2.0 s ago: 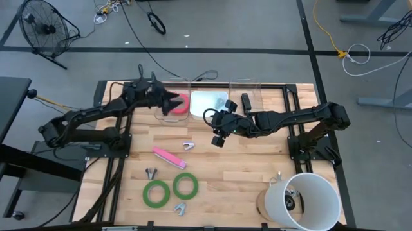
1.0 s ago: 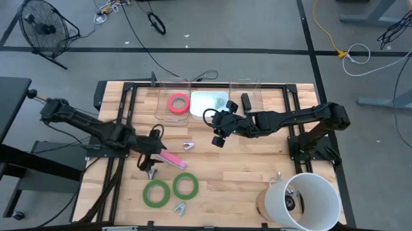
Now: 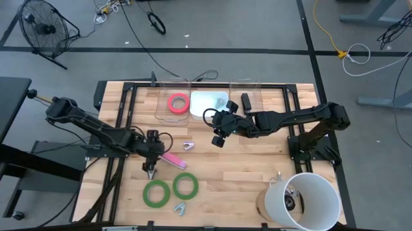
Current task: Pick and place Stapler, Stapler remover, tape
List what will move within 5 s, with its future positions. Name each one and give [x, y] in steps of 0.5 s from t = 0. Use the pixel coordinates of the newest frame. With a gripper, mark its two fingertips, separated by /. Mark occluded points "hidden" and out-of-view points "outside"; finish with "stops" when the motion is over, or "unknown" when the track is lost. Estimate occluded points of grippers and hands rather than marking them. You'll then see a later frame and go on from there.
pink stapler: [169, 158] [171, 155] [176, 150] [185, 142] [188, 137] [189, 138] [189, 136] [193, 128] [197, 119] [215, 109] [237, 95]
robot's left gripper: [163, 146]/[161, 159] [163, 151]/[162, 156] [163, 149]/[163, 155] [175, 138]/[175, 144] [175, 135]/[175, 141] [176, 135]/[177, 141] [177, 135]/[177, 142] [177, 131]/[178, 140] [176, 125]/[178, 135] stops
robot's right gripper: [209, 123]/[212, 117] [209, 123]/[212, 117] [209, 125]/[211, 119] [197, 141]/[197, 134] [195, 144]/[195, 132] [191, 143]/[191, 130] [191, 139]/[192, 131] [191, 135]/[192, 128] [198, 129]/[199, 123] [220, 117]/[223, 111] [239, 100]/[243, 96]

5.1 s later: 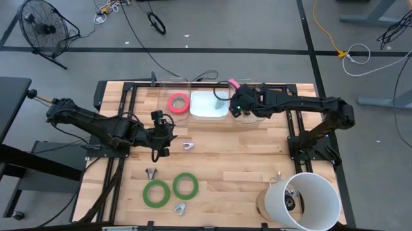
pink stapler: [241, 92] [239, 94] [241, 95] [240, 98] [241, 103] [241, 108] hidden hidden [241, 107] stops
robot's left gripper: [176, 125]/[177, 135] [176, 125]/[177, 135] [176, 125]/[177, 135] [176, 125]/[177, 135] [176, 125]/[177, 135] [176, 125]/[177, 135] [176, 128]/[178, 138] [182, 138]/[183, 147] [186, 136]/[186, 144] [186, 136]/[187, 144] [186, 139]/[187, 145]
robot's right gripper: [241, 97]/[246, 93] [239, 96]/[244, 94] [239, 98]/[244, 96] [239, 101]/[244, 99] [236, 102]/[246, 99] [226, 98]/[233, 95] [213, 121]/[215, 115] [210, 130]/[211, 124] stops

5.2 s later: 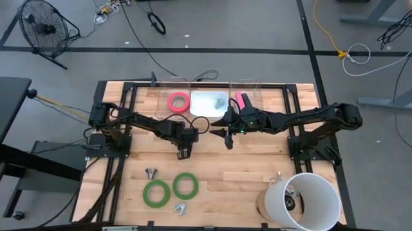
lavender staple remover: hidden hidden [195, 123] [196, 92] [202, 93] [203, 93] [205, 94] [209, 100] [212, 103] stops
robot's left gripper: [187, 143]/[187, 144] [192, 141]/[192, 143] [196, 119]/[196, 120] [198, 90]/[198, 91] [203, 90]/[204, 92] [202, 88]/[204, 92] [201, 87]/[205, 92] [200, 95]/[203, 101] [177, 136]/[177, 142] [158, 157]/[160, 163] [147, 166]/[152, 170]

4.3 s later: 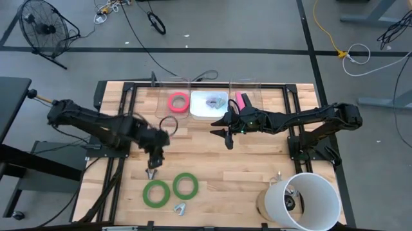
robot's left gripper: [164, 152]/[165, 159] [151, 161]/[155, 167] [144, 170]/[151, 173] [144, 174]/[151, 176] [145, 171]/[152, 172] [149, 164]/[150, 165] [163, 142]/[164, 142] [185, 117]/[186, 118] [200, 94]/[202, 95] [205, 91]/[207, 92] [205, 91]/[207, 92]

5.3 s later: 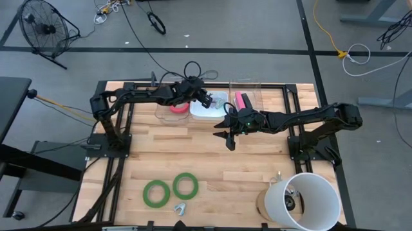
green tape roll: [156, 194] [156, 194] [156, 194] [156, 194] [156, 194] [156, 194] [156, 194] [156, 194] [156, 193] [160, 192] [159, 181]
robot's left gripper: [205, 91]/[207, 92] [204, 90]/[209, 94] [203, 120]/[206, 124] [179, 156]/[181, 162] [158, 181]/[161, 188] [151, 183]/[155, 190] [149, 181]/[153, 189] [151, 179]/[156, 188] [152, 180]/[158, 188] [157, 182]/[158, 185] [151, 174]/[153, 177]

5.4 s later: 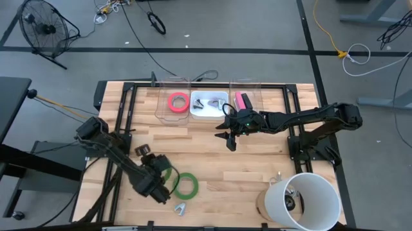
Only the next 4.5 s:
green tape roll: [159, 171] [165, 140] [169, 107] [172, 96] [172, 94] [173, 97] [175, 97] [175, 96] [175, 99] [173, 102]
robot's left gripper: [154, 156]/[156, 160] [162, 126]/[164, 129] [162, 95]/[164, 98] [165, 83]/[168, 86] [165, 87]/[168, 89] [165, 92]/[168, 94] [166, 91]/[171, 93] [167, 91]/[171, 93] [168, 94]/[171, 96] [163, 93]/[170, 97]

